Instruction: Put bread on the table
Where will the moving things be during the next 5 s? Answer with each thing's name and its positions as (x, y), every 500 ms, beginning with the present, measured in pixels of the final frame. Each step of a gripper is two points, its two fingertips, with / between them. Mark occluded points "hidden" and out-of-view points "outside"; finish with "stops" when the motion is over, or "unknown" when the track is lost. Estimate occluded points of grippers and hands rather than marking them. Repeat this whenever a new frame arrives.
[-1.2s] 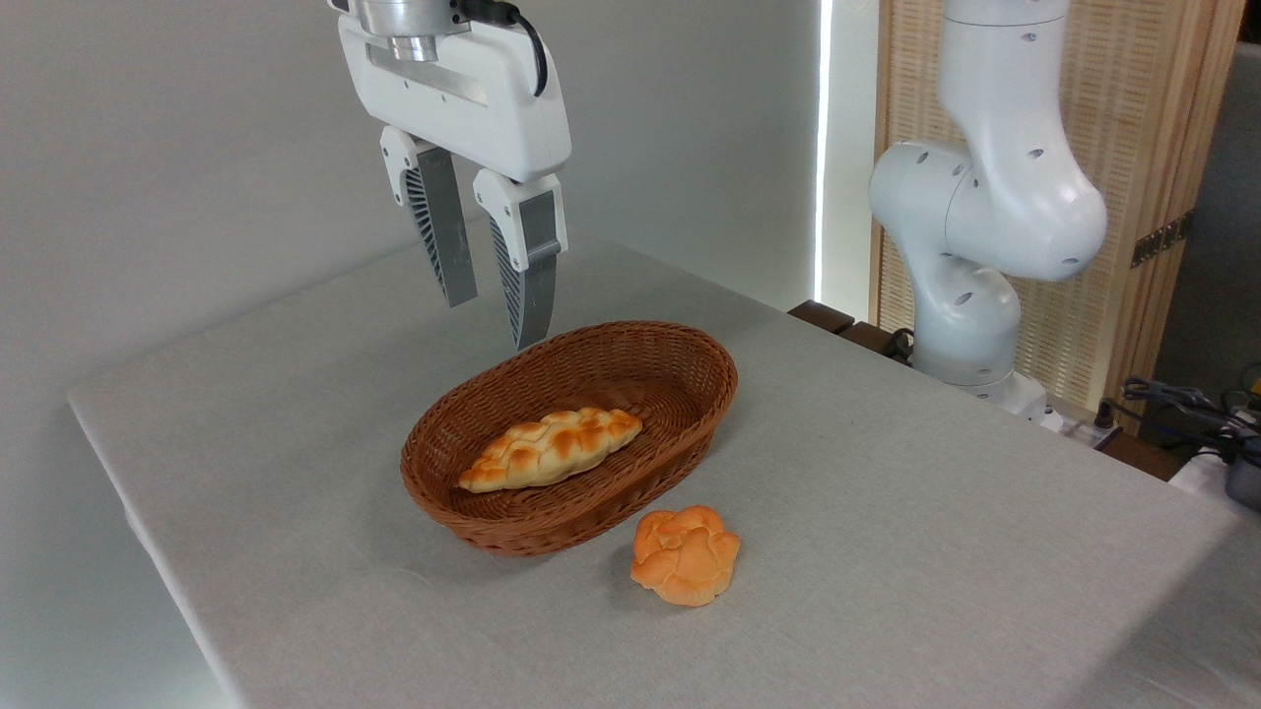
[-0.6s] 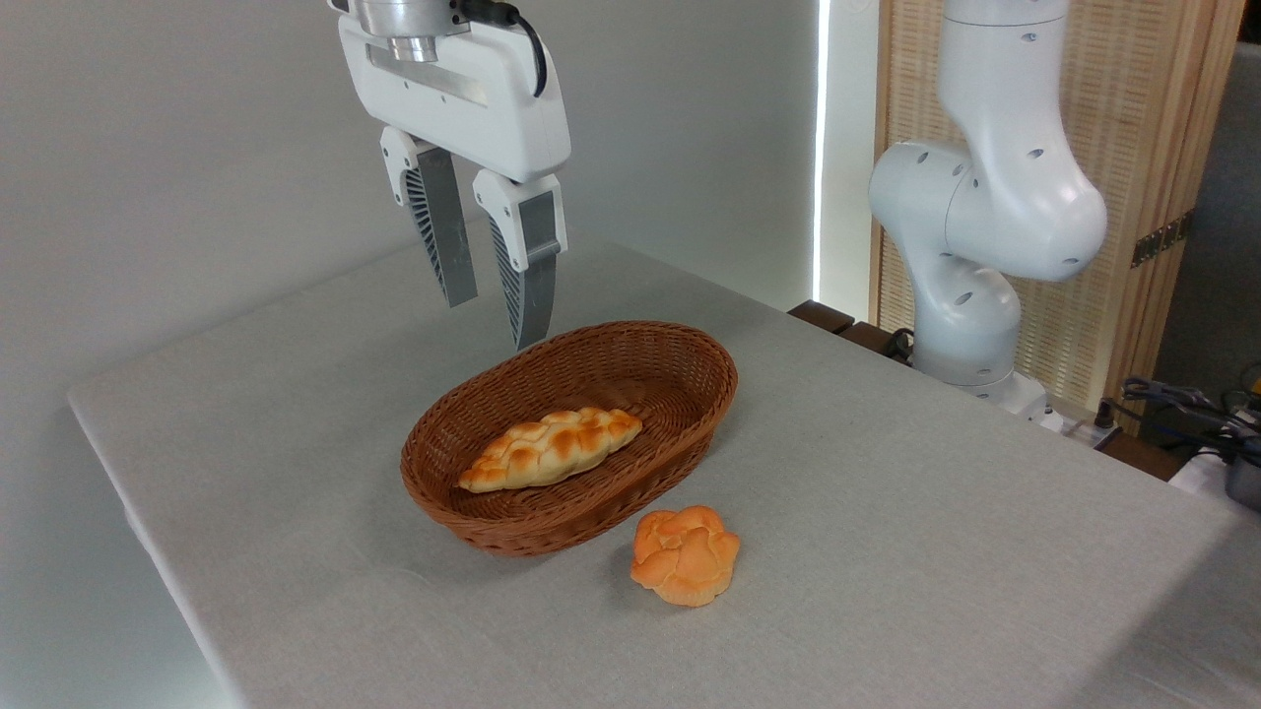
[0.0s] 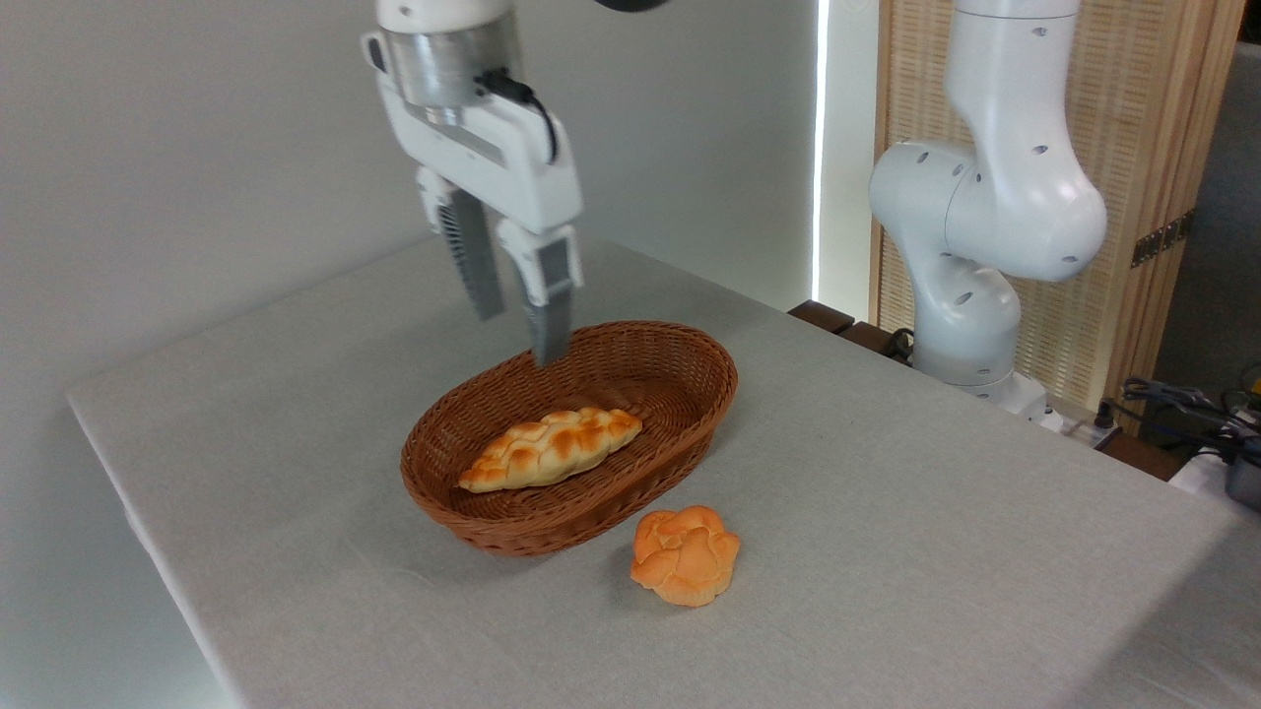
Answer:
long braided bread: (550, 449) (550, 449) (550, 449) (549, 449) (547, 448) (545, 443) (556, 418) (638, 418) (703, 576) (713, 608) (723, 640)
robot gripper: (493, 315)/(548, 362) (552, 366)/(607, 412) (546, 401)/(594, 446) (540, 422)/(580, 464) (541, 430)/(574, 464) (541, 427)/(569, 457) (556, 402)/(576, 423) (636, 399)/(660, 420) (691, 539)/(725, 565) (651, 505)/(702, 544) (611, 470)/(680, 523)

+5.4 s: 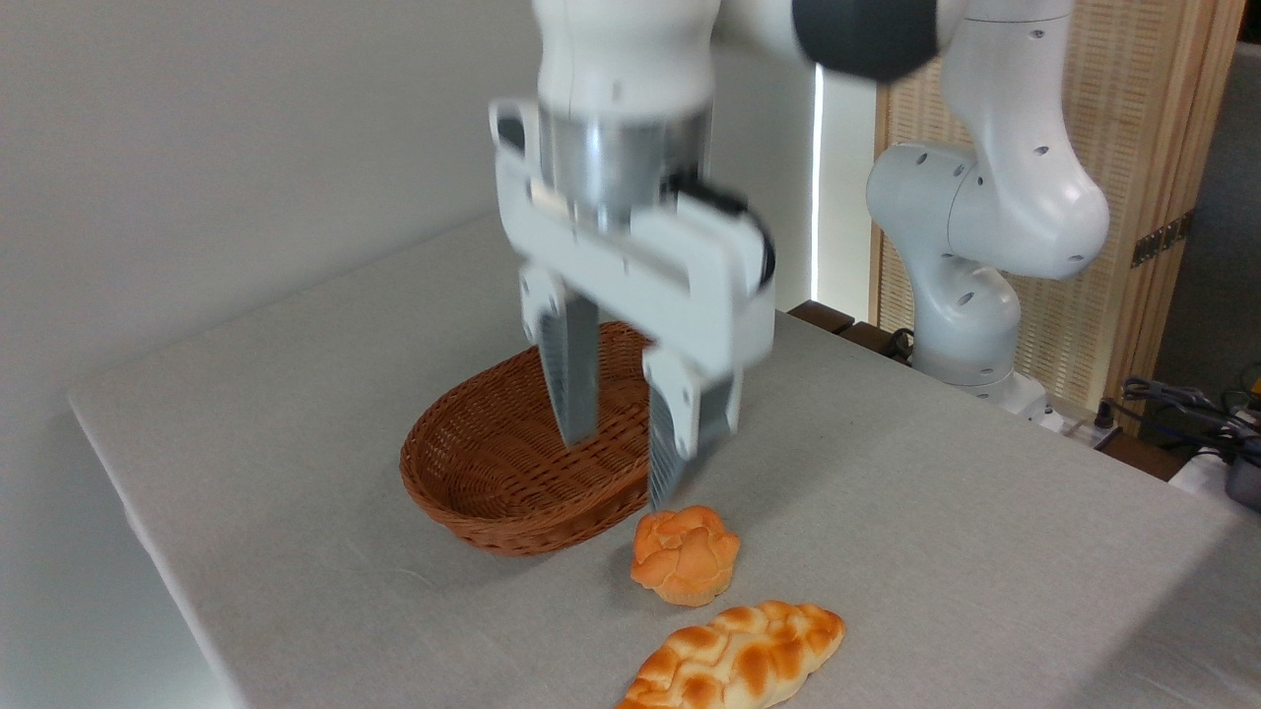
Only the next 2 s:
robot gripper: (579, 443)/(662, 506) (457, 297)/(520, 353) (462, 302)/(525, 356) (468, 307)/(529, 359) (473, 311)/(534, 362)

